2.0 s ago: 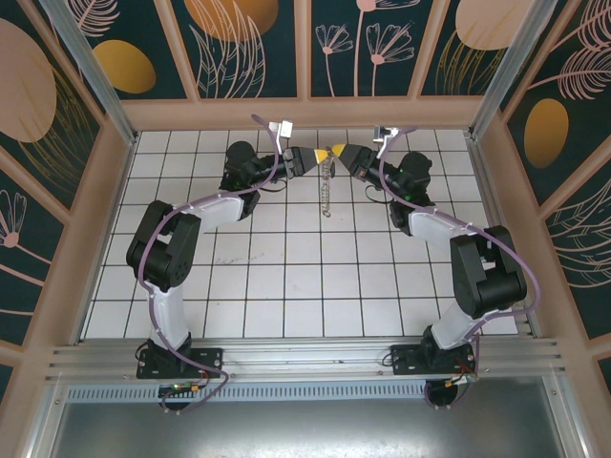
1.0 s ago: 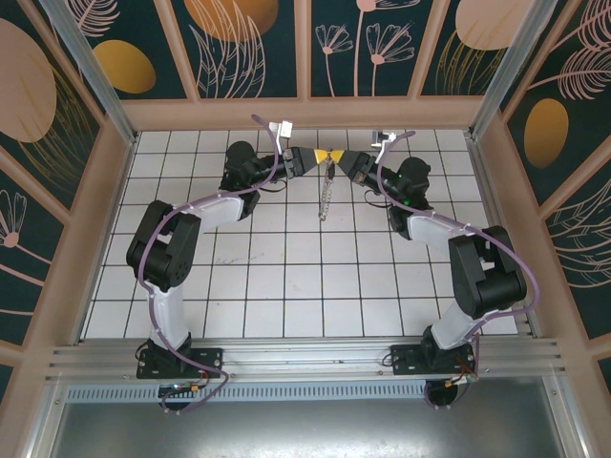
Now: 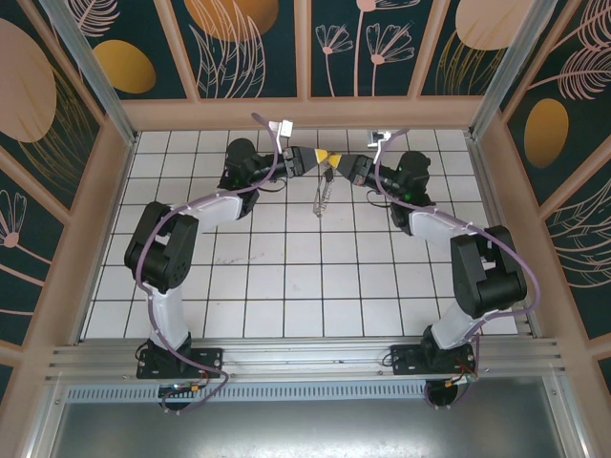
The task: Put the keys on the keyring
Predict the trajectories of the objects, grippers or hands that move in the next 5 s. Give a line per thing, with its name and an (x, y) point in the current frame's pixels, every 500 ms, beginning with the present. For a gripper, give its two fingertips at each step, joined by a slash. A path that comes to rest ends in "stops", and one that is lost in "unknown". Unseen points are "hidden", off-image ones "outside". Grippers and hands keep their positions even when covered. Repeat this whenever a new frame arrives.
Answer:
robot's left gripper: (323, 153)/(324, 153) (315, 138)/(318, 140) (318, 149)/(321, 150) (319, 153)/(322, 154) (320, 153)/(322, 154) (320, 156)/(322, 157) (320, 156)/(322, 157) (321, 155)/(322, 157) (324, 161)/(325, 161) (321, 159)/(323, 160) (320, 157)/(321, 158)

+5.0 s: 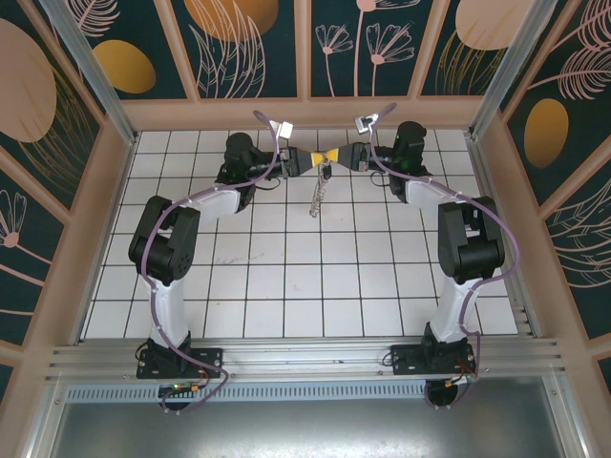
large metal keyring: (319, 186) (319, 187) (320, 185) (321, 182) (322, 180) (323, 181) (324, 184) (328, 184) (333, 181) stops
robot's left gripper: (320, 157)/(321, 158) (320, 158)/(321, 159) (322, 159)/(322, 160) (324, 158)/(324, 158) (325, 149)/(325, 149) (330, 154)/(330, 154) stops
robot's right gripper: (327, 154)/(327, 154) (327, 154)/(327, 154) (325, 155)/(325, 155) (342, 147)/(343, 148) (353, 164)/(359, 163) (331, 171)/(338, 167) (331, 170)/(332, 169) (326, 177)/(326, 177) (322, 185)/(325, 181) (345, 179)/(347, 177) (338, 161)/(339, 161)

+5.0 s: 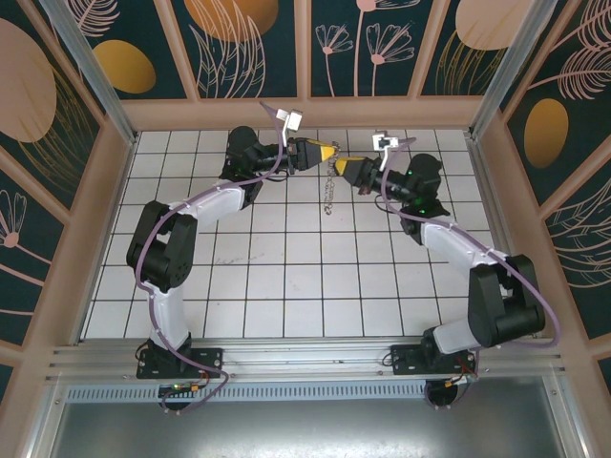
black-headed key: (336, 166) (335, 165) (333, 164) (335, 162) (335, 162) (335, 163) (336, 160) (340, 154) (340, 152) (333, 157) (333, 158)
robot's left gripper: (331, 150)/(332, 150) (331, 148)/(331, 148) (331, 147)/(331, 147) (330, 144)/(330, 144) (330, 145)/(330, 145) (330, 145)/(330, 145) (329, 144)/(329, 144) (312, 129)/(315, 132) (316, 121)/(319, 124) (318, 137)/(320, 138) (318, 143)/(320, 144)
robot's right gripper: (337, 161)/(338, 161) (339, 169)/(340, 169) (350, 153)/(354, 153) (346, 140)/(347, 141) (339, 140)/(340, 142) (337, 142)/(337, 143) (336, 142)/(336, 142) (347, 132)/(347, 132) (337, 133)/(337, 133) (330, 142)/(330, 142) (329, 143)/(329, 143)

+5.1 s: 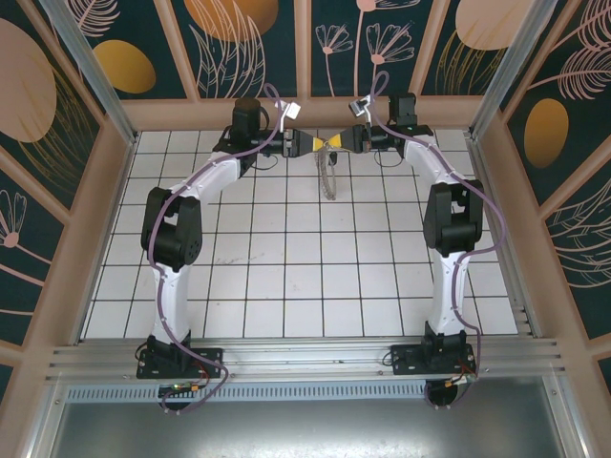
robot's right gripper: (329, 143)/(329, 143) (329, 142)/(329, 142) (327, 142)/(327, 142) (327, 142)/(327, 142) (328, 142)/(328, 142) (343, 131)/(344, 132) (353, 151)/(357, 152) (339, 162)/(345, 159) (329, 158)/(334, 154) (328, 161)/(328, 161) (346, 171)/(350, 167)

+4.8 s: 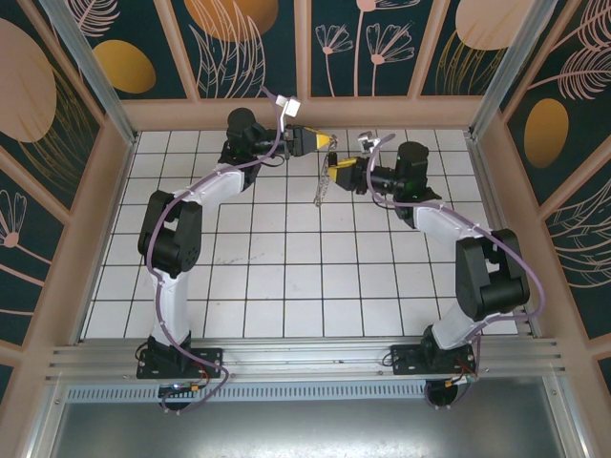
robot's right gripper: (330, 169)/(333, 166) (351, 159)/(355, 157) (334, 150)/(336, 149) (339, 157)/(340, 156) (347, 142)/(350, 141) (346, 149)/(350, 145) (332, 152)/(334, 147) (332, 153)/(332, 153) (324, 154)/(324, 154) (327, 156)/(327, 156) (335, 155)/(335, 155)

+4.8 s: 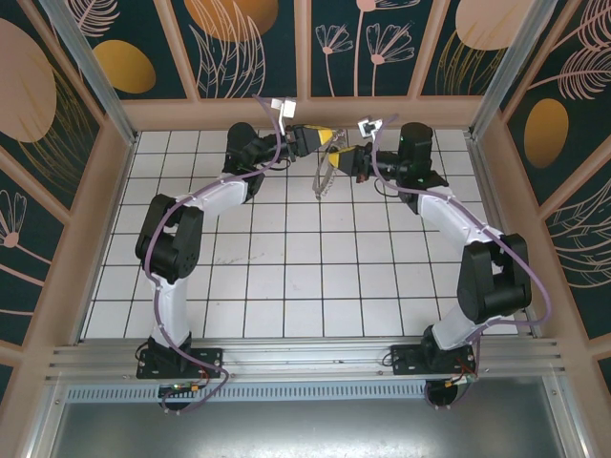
large metal keyring: (327, 165) (329, 168) (330, 171) (332, 173) (333, 173) (331, 171) (337, 165) (321, 149) (311, 167) (301, 184) (291, 202)
black-headed key: (333, 151) (337, 148) (340, 146) (341, 151) (342, 141) (342, 136) (341, 135) (325, 130) (307, 165) (289, 200) (271, 236)
robot's left gripper: (329, 132)/(329, 132) (330, 138)/(330, 138) (330, 140)/(331, 140) (331, 140)/(331, 140) (331, 140)/(331, 140) (330, 138)/(331, 139) (310, 126)/(314, 130) (295, 126)/(301, 128) (292, 126)/(298, 128) stops
robot's right gripper: (331, 156)/(331, 156) (339, 150)/(339, 150) (340, 146)/(340, 146) (339, 159)/(339, 159) (342, 144)/(342, 144) (341, 142)/(341, 142) (339, 142)/(339, 142) (323, 135)/(323, 135) (304, 190)/(304, 190) (291, 215)/(291, 215) (275, 240)/(281, 240)

